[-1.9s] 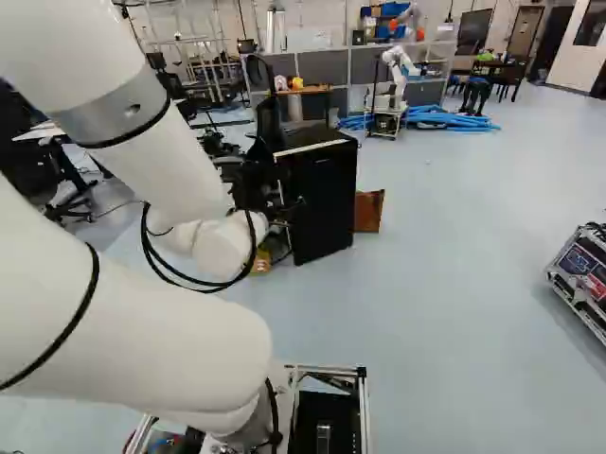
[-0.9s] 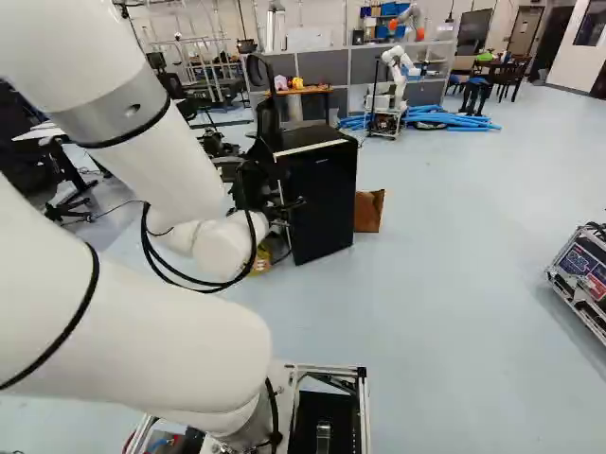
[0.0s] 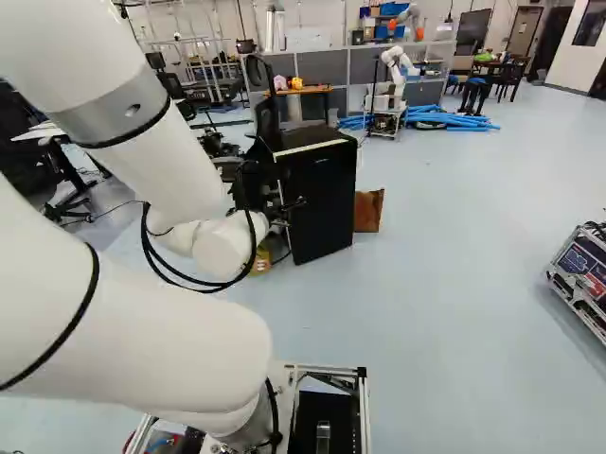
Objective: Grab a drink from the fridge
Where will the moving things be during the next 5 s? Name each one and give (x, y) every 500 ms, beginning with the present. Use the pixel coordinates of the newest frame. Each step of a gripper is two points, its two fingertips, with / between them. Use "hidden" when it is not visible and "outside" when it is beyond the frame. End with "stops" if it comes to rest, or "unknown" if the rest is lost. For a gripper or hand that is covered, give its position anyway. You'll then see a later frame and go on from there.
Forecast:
black mini fridge door: (319, 202) (318, 203) (315, 205) (313, 206) (309, 208) (305, 210) (305, 211) (311, 213) (318, 214) (324, 216) (330, 219)

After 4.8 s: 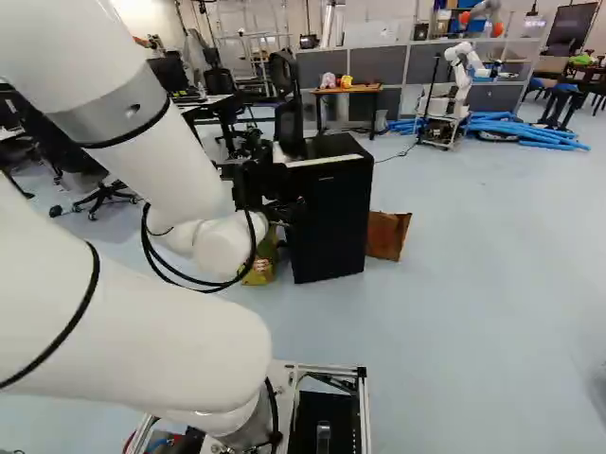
black mini fridge door: (328, 218) (334, 221) (340, 224) (346, 227) (351, 231) (351, 233) (350, 234) stops

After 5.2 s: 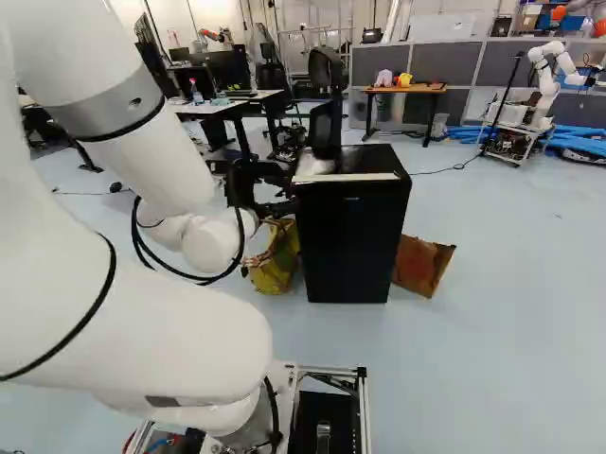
robot gripper: (260, 190)/(297, 200) (256, 189)/(295, 198) (252, 188)/(292, 197) (248, 191)/(288, 199) (250, 192)/(286, 201) (255, 192)/(289, 202) (261, 193)/(292, 203) (267, 194)/(296, 205) (272, 192)/(298, 203) (273, 188)/(298, 200) (275, 186)/(299, 199)

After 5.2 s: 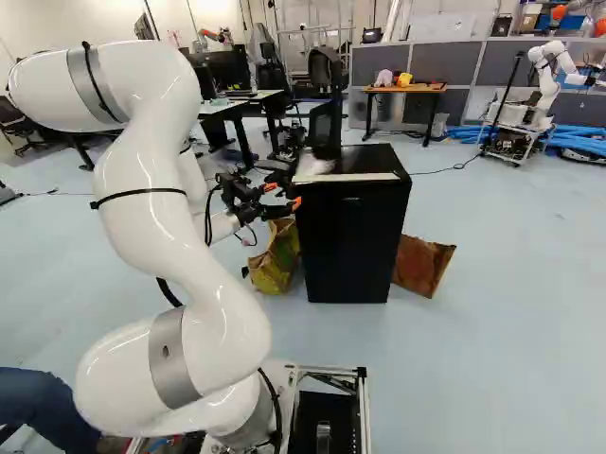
robot gripper: (276, 185)/(300, 199) (280, 185)/(303, 199) (284, 186)/(305, 201) (286, 186)/(306, 201) (287, 186)/(308, 201) (289, 185)/(309, 202) (292, 185)/(311, 203) (295, 186)/(314, 205) (297, 188)/(316, 208) (297, 191)/(317, 212) (298, 195)/(318, 218)

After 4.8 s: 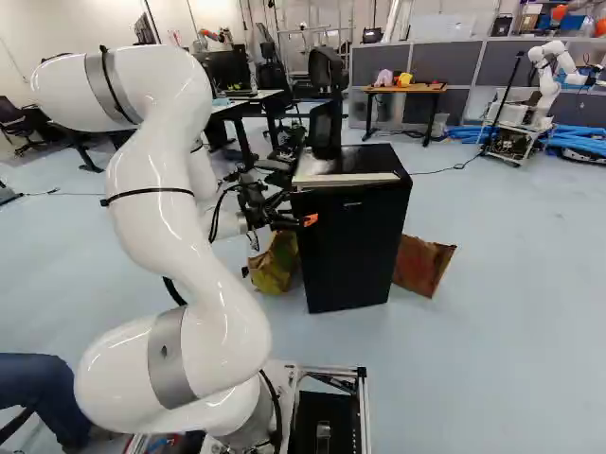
black mini fridge door: (349, 245) (349, 248) (350, 252) (353, 256) (357, 261) (364, 268) (370, 272) (377, 276) (385, 279) (396, 280) (408, 282)
robot gripper: (297, 193)/(317, 216) (299, 198)/(319, 222) (303, 203)/(320, 230) (313, 210)/(325, 239) (323, 219)/(328, 253) (336, 230)/(329, 268) (347, 235)/(332, 276) (363, 243)/(340, 283) (382, 245)/(353, 284) (402, 246)/(368, 282) (422, 247)/(383, 281)

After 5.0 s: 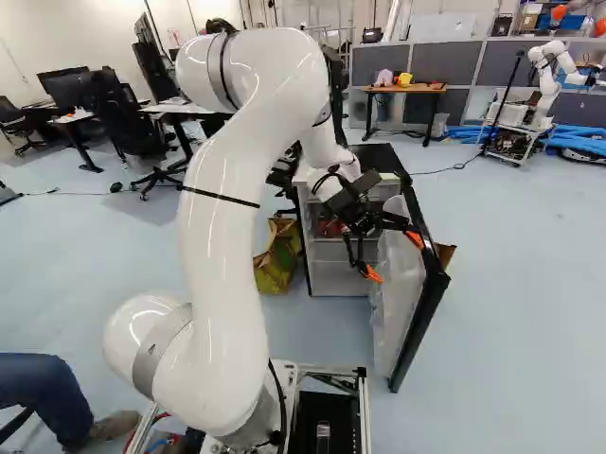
black mini fridge door: (408, 282) (421, 282) (429, 281) stops
robot gripper: (422, 247)/(383, 281) (443, 249)/(399, 281) (453, 252)/(406, 283) (451, 249)/(411, 282) (442, 238)/(419, 274) (433, 226)/(428, 266) (413, 215)/(422, 251) (392, 204)/(412, 234) (371, 198)/(400, 221) (352, 201)/(384, 215) (336, 205)/(371, 212)

